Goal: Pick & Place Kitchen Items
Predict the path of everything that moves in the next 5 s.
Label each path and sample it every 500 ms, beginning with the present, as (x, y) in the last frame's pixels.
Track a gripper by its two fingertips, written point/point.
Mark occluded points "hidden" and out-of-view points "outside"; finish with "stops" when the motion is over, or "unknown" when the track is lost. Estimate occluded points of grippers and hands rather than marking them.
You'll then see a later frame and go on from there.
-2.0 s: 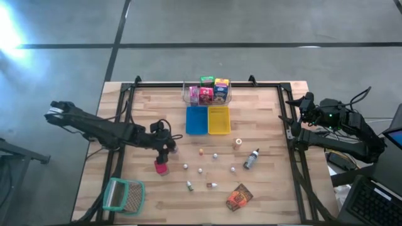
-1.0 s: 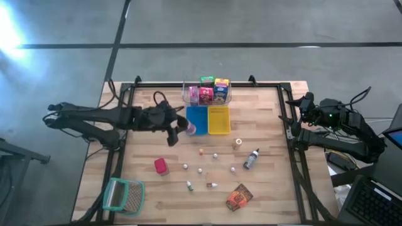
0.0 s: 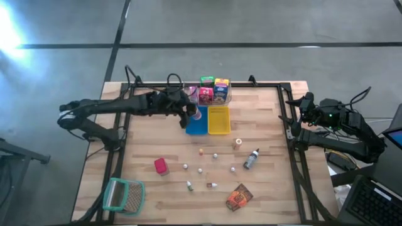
robot's left gripper: (192, 103)/(196, 111) (192, 100)/(197, 107) (197, 105)/(201, 111) (199, 105)/(204, 113) (190, 105)/(194, 116) (176, 133)/(173, 147) (163, 152)/(154, 164) (161, 156)/(150, 163) (165, 157)/(153, 163) (167, 161)/(156, 167) (166, 162)/(157, 167)

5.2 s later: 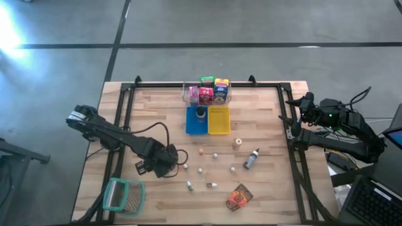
container with pink lid: hidden hidden (172, 157) (184, 141) (191, 130) (197, 122) (197, 124) stops
robot's left gripper: (165, 162)/(156, 167) (162, 161)/(154, 168) (164, 155)/(159, 164) (183, 129)/(183, 139) (185, 111)/(186, 121) (193, 117)/(192, 126) (196, 120)/(195, 129) (193, 115)/(192, 127) (187, 107)/(190, 119) (179, 107)/(182, 119) (180, 114)/(182, 125)

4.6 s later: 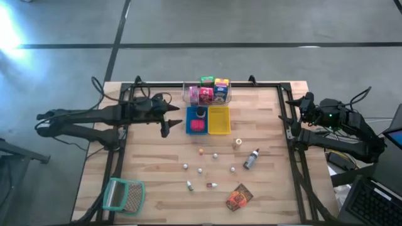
robot's left gripper: (179, 108)/(182, 120) (181, 115)/(183, 127) (182, 121)/(184, 133) stops
robot's right gripper: (278, 116)/(284, 103) (277, 115)/(284, 102) (277, 115)/(283, 102) (271, 117)/(277, 103) (260, 101)/(266, 89) (244, 103)/(249, 91) (238, 110)/(246, 95) (224, 142)/(233, 128) (230, 158)/(242, 148) (225, 189)/(237, 177) (228, 212)/(238, 202)

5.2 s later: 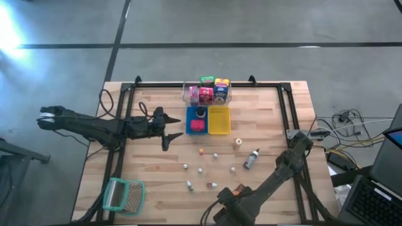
orange and brown packet: (239, 197) (239, 197) (238, 197) (237, 198) (234, 200) (223, 184) (210, 161) (205, 142) (203, 132) (201, 125) (199, 119)
robot's left gripper: (180, 120)/(183, 132) (180, 120)/(183, 132) (180, 120)/(183, 132) (180, 120)/(183, 132) (180, 120)/(183, 132) (180, 121)/(183, 132) (180, 121)/(183, 133) (180, 121)/(183, 133) (180, 121)/(183, 133) (185, 110)/(184, 120) (189, 102)/(189, 110)
robot's right gripper: (228, 209)/(237, 202) (228, 208)/(235, 202) (229, 208)/(233, 204) (231, 208)/(231, 207) (229, 210)/(229, 210) (224, 198)/(224, 198) (211, 173)/(211, 173) (207, 156)/(207, 156) (207, 136)/(207, 136) (207, 131)/(207, 131) (202, 129)/(202, 129)

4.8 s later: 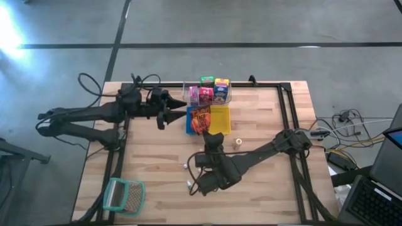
orange and brown packet: (200, 120) (198, 117) (195, 114) (194, 116) (194, 116) (189, 101) (184, 99) (188, 103) (191, 109) (192, 115) (192, 117)
robot's left gripper: (187, 103)/(187, 111) (192, 102)/(191, 110) (193, 101)/(193, 106) (193, 103)/(193, 103) (193, 101)/(193, 101) (188, 90)/(188, 90) (184, 90)/(184, 90) (188, 95)/(188, 95) (191, 101)/(191, 101) (193, 106)/(193, 106) (193, 108)/(193, 108)
robot's right gripper: (205, 130)/(205, 130) (201, 124)/(201, 124) (198, 121)/(198, 121) (196, 123)/(196, 123) (196, 125)/(196, 122) (210, 132)/(214, 122) (234, 122)/(242, 114) (244, 117)/(251, 111) stops

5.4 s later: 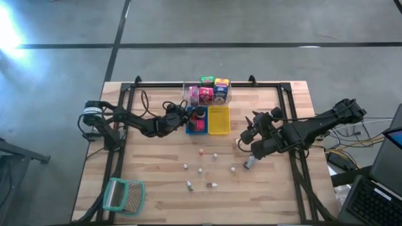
robot's left gripper: (194, 110)/(194, 110) (193, 108)/(196, 110) (190, 104)/(193, 108) (174, 108)/(176, 112) (169, 104)/(171, 108) (169, 116)/(170, 121) (162, 123)/(164, 128) stops
robot's right gripper: (246, 117)/(252, 112) (246, 117)/(252, 112) (245, 117)/(253, 112) (244, 117)/(252, 112) (244, 115)/(251, 111) (244, 116)/(249, 112) (243, 119)/(248, 115) (232, 126)/(236, 119) (227, 134)/(229, 129) (237, 145)/(241, 138) (239, 143)/(244, 136)

